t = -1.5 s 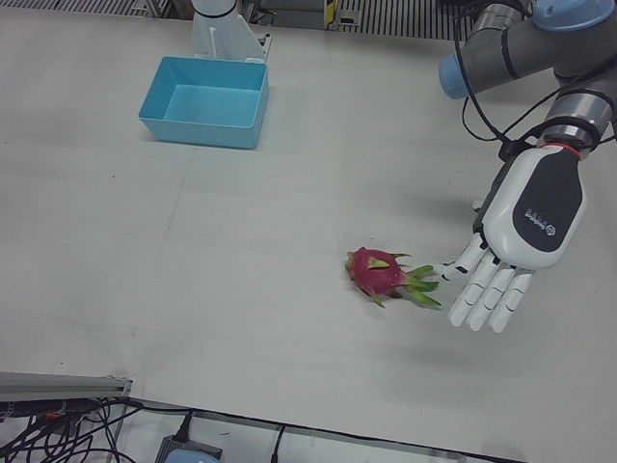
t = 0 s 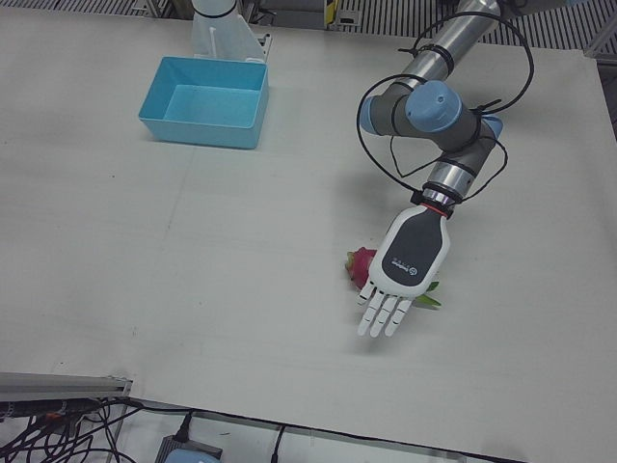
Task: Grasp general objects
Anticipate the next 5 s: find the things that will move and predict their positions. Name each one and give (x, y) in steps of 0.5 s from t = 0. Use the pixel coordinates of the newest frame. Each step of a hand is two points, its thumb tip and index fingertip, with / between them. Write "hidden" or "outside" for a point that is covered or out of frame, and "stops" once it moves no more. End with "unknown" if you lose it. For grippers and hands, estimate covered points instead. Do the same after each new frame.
pink dragon fruit with green leaves: (385, 276) (385, 276) (385, 276) (386, 276) (387, 276) (370, 263) (346, 245) (322, 228) (276, 186) (224, 131) (181, 80)
white five-fingered robot hand: (389, 247)/(360, 303) (386, 247)/(357, 303) (383, 248)/(355, 304) (382, 250)/(356, 303) (383, 254)/(360, 302) (369, 245)/(342, 289) (349, 231)/(316, 270) (329, 217)/(289, 251) (286, 182)/(238, 203) (235, 132)/(181, 141) (191, 82)/(137, 82)

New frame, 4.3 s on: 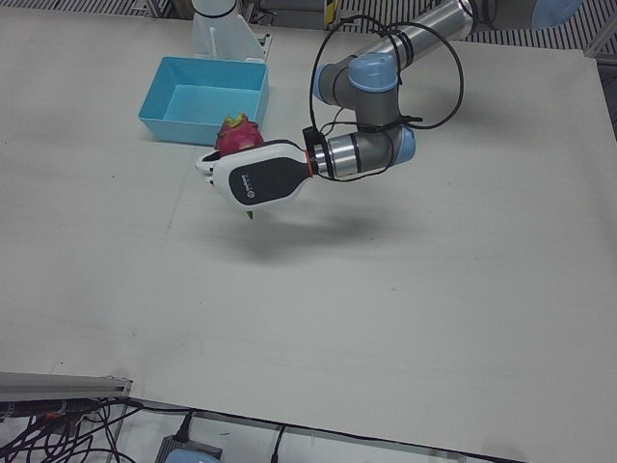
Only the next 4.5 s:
pink dragon fruit with green leaves: (242, 153) (199, 102) (162, 54) (171, 41) (177, 45) (180, 70) (182, 95) stops
white five-fingered robot hand: (254, 153)/(201, 166) (210, 103)/(156, 107) (172, 57)/(117, 53) (181, 46)/(128, 37) (192, 38)/(134, 31) (202, 35)/(130, 37) (213, 36)/(129, 48) (240, 109)/(162, 137) (274, 178)/(207, 222) (346, 229)/(319, 280)

